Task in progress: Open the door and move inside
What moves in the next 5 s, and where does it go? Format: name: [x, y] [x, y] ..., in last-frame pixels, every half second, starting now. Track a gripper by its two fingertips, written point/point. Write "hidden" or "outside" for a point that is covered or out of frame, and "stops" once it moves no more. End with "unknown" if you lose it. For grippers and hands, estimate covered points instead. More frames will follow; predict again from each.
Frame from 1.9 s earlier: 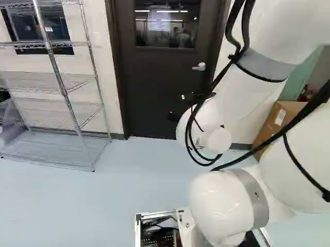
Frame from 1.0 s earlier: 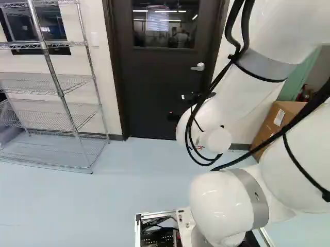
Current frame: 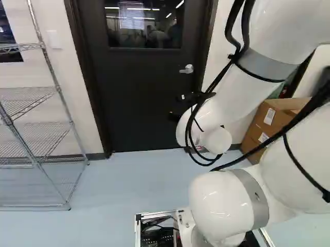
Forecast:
dark door with window: [141, 72] [127, 77] [120, 80] [120, 81] stops
robot's right gripper: [171, 112]/[193, 111] [171, 112]/[193, 111] [171, 112]/[193, 111] [171, 112]/[193, 111] [170, 109]/[191, 108] [169, 102]/[189, 101] [168, 94]/[189, 94] [168, 87]/[188, 87] [168, 80]/[188, 80] [168, 74]/[188, 73] [167, 69]/[187, 66]

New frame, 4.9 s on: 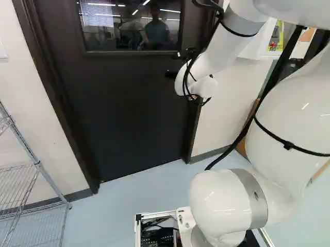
robot's right gripper: [167, 70]/[187, 67] [167, 65]/[187, 60] [168, 64]/[187, 59] [168, 66]/[187, 61] [168, 71]/[186, 67] [165, 76]/[183, 72] [165, 82]/[183, 78] [167, 87]/[184, 84] [166, 92]/[183, 89] stops

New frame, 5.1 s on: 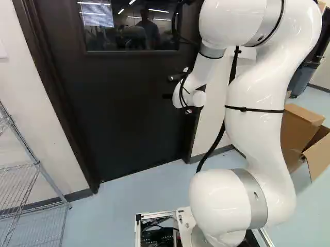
dark door with window: [121, 81] [121, 81] [120, 81] [120, 81] [119, 80] [118, 79] [116, 78] stops
robot's right gripper: [164, 93]/[180, 89] [162, 93]/[178, 88] [161, 93]/[176, 88] [160, 92]/[174, 87] [158, 91]/[172, 85] [157, 90]/[170, 84] [155, 89]/[168, 82] [153, 88]/[165, 81] [153, 88]/[165, 81] [154, 89]/[166, 82] [156, 91]/[169, 84]

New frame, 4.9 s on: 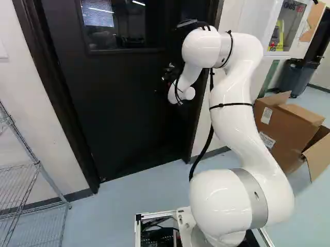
dark door with window: [114, 77] [114, 77] [114, 77] [114, 77] [114, 77] [114, 77] [114, 77] [114, 77] [114, 77] [113, 79] [108, 82]
robot's right gripper: [155, 90]/[168, 84] [157, 92]/[171, 86] [159, 95]/[174, 89] [162, 98]/[177, 93] [164, 101]/[181, 98] [165, 106]/[184, 104] [165, 109]/[185, 107] stops

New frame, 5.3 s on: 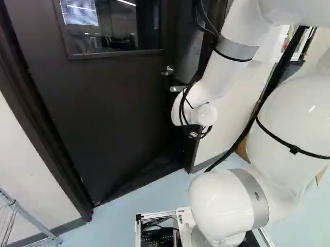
dark door with window: [102, 85] [89, 95] [87, 101] [86, 107] [85, 112] stops
robot's right gripper: [166, 111]/[186, 109] [166, 111]/[186, 109] [166, 111]/[186, 109] [166, 111]/[186, 109] [166, 111]/[186, 109] [166, 111]/[186, 109] [166, 108]/[186, 107] [163, 107]/[183, 106] [161, 106]/[180, 105] [157, 105]/[176, 104] [152, 104]/[172, 104]

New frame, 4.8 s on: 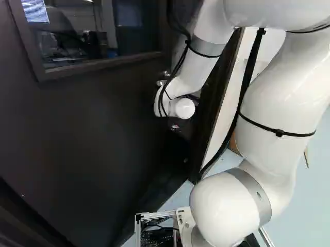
dark door with window: [86, 113] [84, 113] [81, 112] [79, 112] [76, 111] [72, 111] [68, 111] [63, 110] [59, 110] [54, 110] [49, 110]
robot's right gripper: [154, 104]/[174, 104] [149, 103]/[169, 104] [144, 103]/[164, 103] [137, 103]/[157, 104] [129, 104]/[150, 104] [121, 104]/[142, 103] [113, 105]/[134, 104] [104, 105]/[126, 104] [96, 106]/[118, 104] [87, 106]/[110, 104] [81, 106]/[104, 104]

